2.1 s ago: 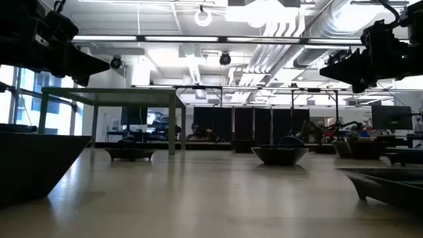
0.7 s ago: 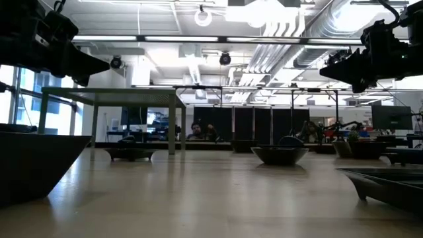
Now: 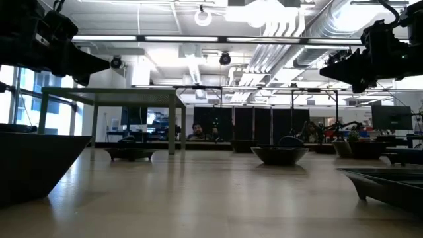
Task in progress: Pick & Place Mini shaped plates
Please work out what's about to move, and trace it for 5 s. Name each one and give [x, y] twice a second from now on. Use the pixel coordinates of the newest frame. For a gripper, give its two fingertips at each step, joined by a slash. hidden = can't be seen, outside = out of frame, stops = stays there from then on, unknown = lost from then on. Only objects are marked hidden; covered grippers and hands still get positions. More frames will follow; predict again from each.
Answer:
small black angular dish: hidden hidden hidden hidden hidden hidden hidden [75, 104] [123, 62] [135, 77] [130, 89]
robot's left gripper: [109, 65]/[109, 65] [107, 36]/[107, 36] [102, 74]/[102, 74] [57, 96]/[57, 96] [45, 126]/[53, 124] [34, 138]/[40, 140] [34, 140]/[34, 140] [89, 73]/[89, 73] [123, 46]/[123, 46] [129, 77]/[129, 77] [123, 87]/[123, 87]

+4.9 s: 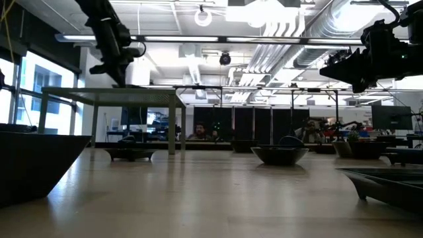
black square bowl: [360, 149] [360, 149] [360, 149] [360, 149] [360, 149] [360, 149] [360, 149] [360, 149] [354, 149] [346, 148] [344, 149]
robot's left gripper: [123, 87]/[123, 87] [124, 89]/[124, 89] [122, 89]/[125, 88] [145, 52]/[146, 52] [167, 37]/[167, 37] [156, 47]/[156, 47] [149, 67]/[149, 67] [144, 49]/[144, 49] [140, 54]/[140, 54] stops
robot's right gripper: [320, 73]/[320, 73] [320, 73]/[320, 73] [320, 73]/[320, 73] [320, 73]/[320, 73] [320, 73]/[320, 73] [320, 67]/[320, 68] [320, 40]/[320, 41] [286, 104]/[287, 106] [281, 143]/[288, 148] [280, 152]/[281, 152] [268, 114]/[269, 114]

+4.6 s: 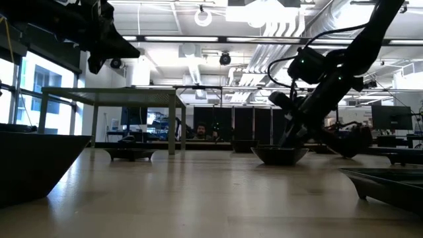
flat black mini plate: hidden hidden [206, 74] [176, 85] [174, 91] hidden hidden hidden hidden hidden hidden
robot's left gripper: [140, 54]/[140, 54] [140, 55]/[140, 55] [140, 55]/[140, 55] [140, 56]/[140, 56] [140, 56]/[140, 56] [140, 56]/[140, 56] [137, 76]/[137, 76] [73, 78]/[73, 78] outside outside outside
robot's right gripper: [279, 149]/[280, 149] [259, 98]/[260, 98] [207, 75]/[207, 75] [184, 88]/[185, 89] [184, 87]/[186, 89] [184, 79]/[184, 79] [221, 56]/[221, 56] [263, 46]/[263, 46] stops

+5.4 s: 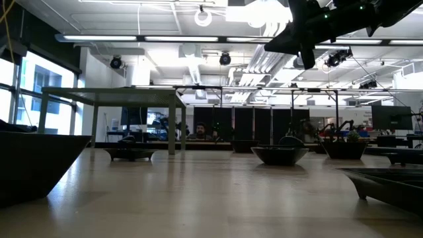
shallow black oval dish: hidden hidden hidden hidden [104, 52] [137, 62] [130, 71] [120, 81] [116, 85] stops
robot's left gripper: outside outside outside outside [89, 44]/[89, 44] [113, 57]/[113, 57] [111, 66]/[111, 66] [98, 75]/[98, 75] [95, 80]/[98, 78] [93, 80]/[99, 76] [103, 32]/[104, 31]
robot's right gripper: [264, 48]/[264, 48] [264, 49]/[264, 49] [264, 49]/[264, 49] [264, 49]/[264, 49] [264, 49]/[264, 49] [264, 49]/[264, 49] [264, 49]/[264, 49] [264, 48]/[264, 48] [264, 48]/[264, 49] [264, 48]/[264, 49] [269, 55]/[269, 55]

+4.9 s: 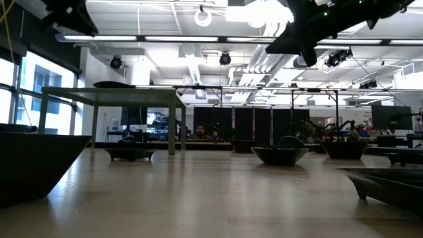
glossy black rounded bowl: [280, 155] [280, 155] [280, 155] [277, 154] [275, 153] [249, 106] [228, 47] [225, 23] [224, 19] [222, 19] [198, 29]
robot's left gripper: [98, 37]/[101, 35] [131, 40]/[131, 40] [161, 45]/[161, 45] [168, 50]/[168, 50] [168, 49]/[168, 49] [167, 47]/[168, 45] [184, 40]/[189, 32] [195, 21]/[198, 13] [206, 14]/[210, 7] [206, 14]/[206, 14] [177, 22]/[177, 22]
robot's right gripper: [266, 52]/[266, 52] [286, 76]/[286, 76] [307, 97]/[307, 98] [296, 125]/[299, 132] [289, 153]/[290, 156] [261, 113]/[261, 113] [238, 39]/[238, 39] [239, 18]/[239, 18] [237, 17]/[237, 17] [237, 16]/[238, 17] [233, 19]/[240, 21]

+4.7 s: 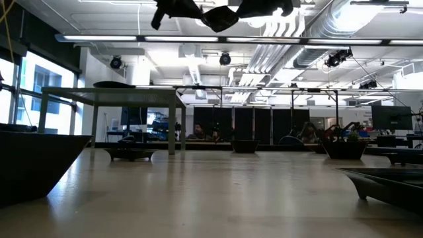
glossy black rounded bowl: [220, 19] [184, 36] [148, 53] [118, 69] [113, 79] [113, 85] stops
black square bowl: [344, 150] [344, 150] [344, 150] [344, 150] [344, 150] [344, 150] [344, 150] [342, 150] [339, 150] [329, 143] [278, 98]
robot's left gripper: [201, 18]/[201, 18] [141, 34]/[141, 34] [126, 55]/[126, 55] [122, 62]/[122, 62] [118, 70]/[118, 70] [117, 57]/[116, 56] [165, 42]/[165, 42] [171, 42]/[171, 42] [171, 42]/[171, 42] [171, 43]/[171, 43] [175, 44]/[178, 37]
robot's right gripper: [235, 15]/[239, 16] [232, 20]/[237, 22] [231, 21]/[232, 21] [231, 20]/[231, 20] [231, 20]/[231, 20] [232, 22]/[233, 22] [263, 62]/[263, 62] [315, 109]/[317, 111] [347, 148]/[347, 149] [344, 148]/[344, 148] [283, 89]/[283, 89]

